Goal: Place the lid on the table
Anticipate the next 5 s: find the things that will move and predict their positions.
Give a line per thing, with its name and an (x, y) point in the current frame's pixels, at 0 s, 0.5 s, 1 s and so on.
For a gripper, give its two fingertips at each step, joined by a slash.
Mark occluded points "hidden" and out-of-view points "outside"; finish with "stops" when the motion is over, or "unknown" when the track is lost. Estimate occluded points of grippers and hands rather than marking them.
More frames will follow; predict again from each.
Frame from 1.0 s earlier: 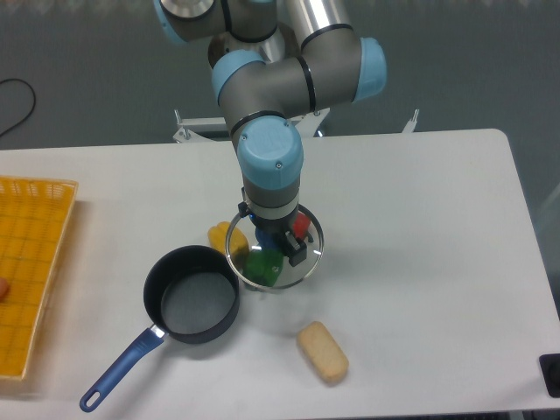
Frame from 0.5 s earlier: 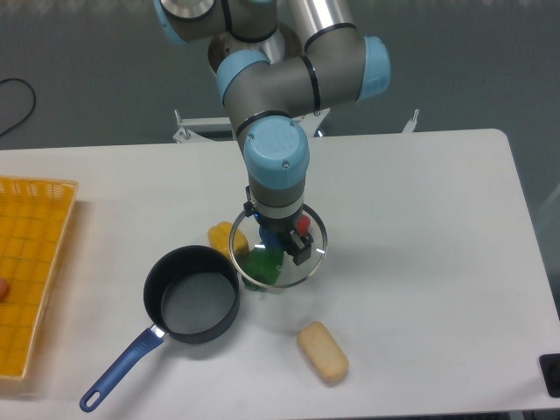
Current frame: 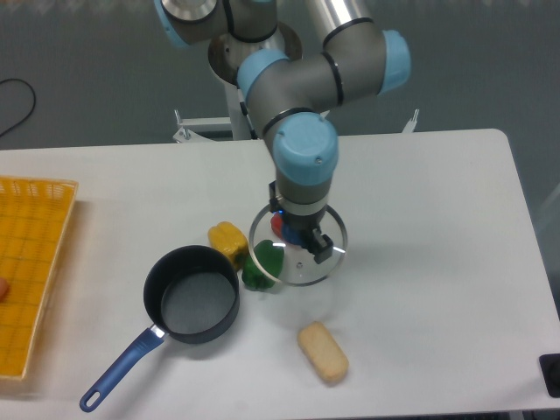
glass lid with blue knob: (297, 244) (329, 245) (360, 246) (386, 248) (392, 254) (397, 259) (401, 264) (400, 266) (399, 269) stops
gripper: (306, 247)/(288, 223) (347, 243)/(331, 219) (371, 247)/(356, 222) (400, 254)/(386, 229) (410, 262)/(396, 238) (410, 267)/(397, 243) (410, 270)/(396, 246) (407, 274)/(394, 250) stops

